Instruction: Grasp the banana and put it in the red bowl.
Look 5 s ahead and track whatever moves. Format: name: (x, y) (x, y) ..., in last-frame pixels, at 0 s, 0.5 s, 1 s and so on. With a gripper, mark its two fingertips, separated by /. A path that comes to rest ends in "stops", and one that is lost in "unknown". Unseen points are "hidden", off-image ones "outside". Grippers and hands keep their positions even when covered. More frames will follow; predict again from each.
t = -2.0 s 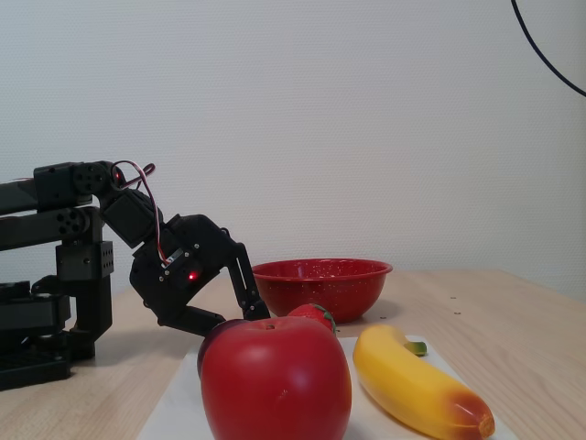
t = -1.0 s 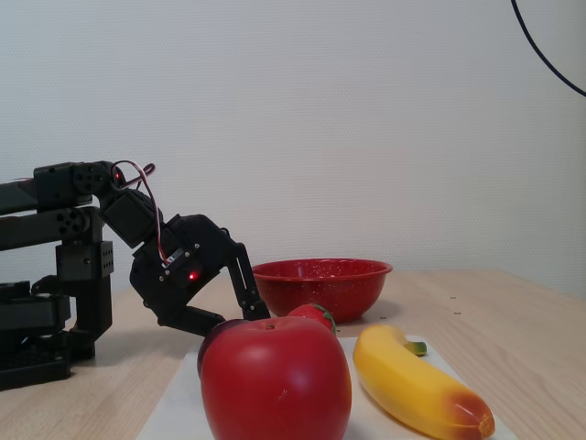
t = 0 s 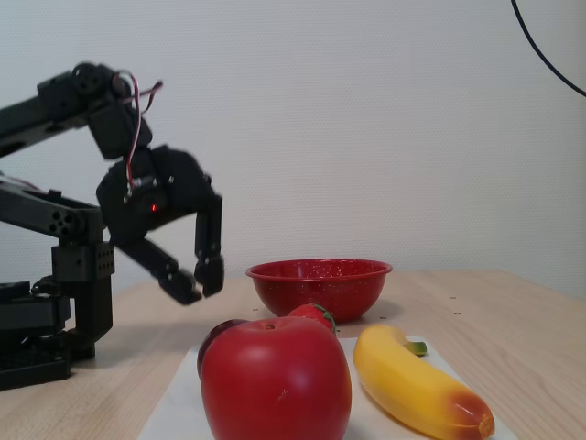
black gripper: (194, 302)/(211, 295) (228, 285)/(246, 280) (262, 268)/(282, 265) (286, 291)/(358, 279) (291, 332)/(429, 310) (299, 365)/(453, 344) (305, 384)/(452, 367) (308, 393)/(456, 378) (309, 395)/(455, 380) (343, 396)/(437, 378) (353, 393)/(426, 378)

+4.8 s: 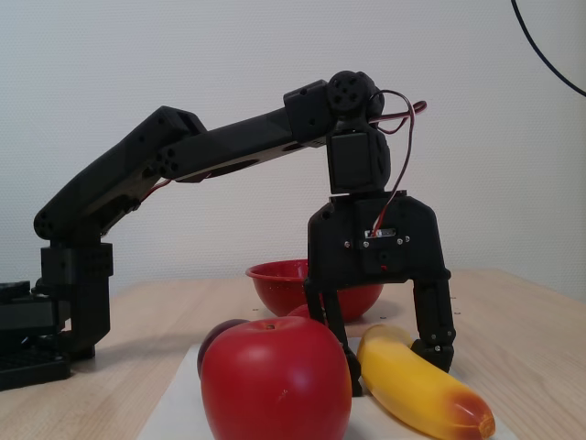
yellow banana: (415, 382) (408, 379) (368, 312) (331, 225) (334, 171) (336, 175) (330, 213) (334, 255) (336, 264) stops
black gripper: (355, 396)/(428, 379) (350, 389)/(423, 375) (313, 329)/(387, 316) (281, 256)/(349, 234) (290, 210)/(341, 176) (295, 211)/(333, 179) (290, 238)/(322, 212) (294, 260)/(325, 229) (298, 237)/(322, 213) (303, 204)/(319, 187) (300, 205)/(311, 193)

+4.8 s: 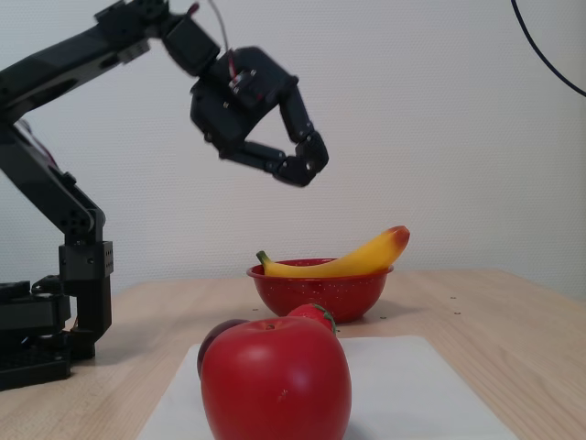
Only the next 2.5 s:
black gripper: (306, 184)/(317, 172) (291, 236)/(303, 225) (275, 288)/(289, 277) (260, 340)/(276, 330) (247, 345)/(264, 335) (247, 345)/(264, 335)

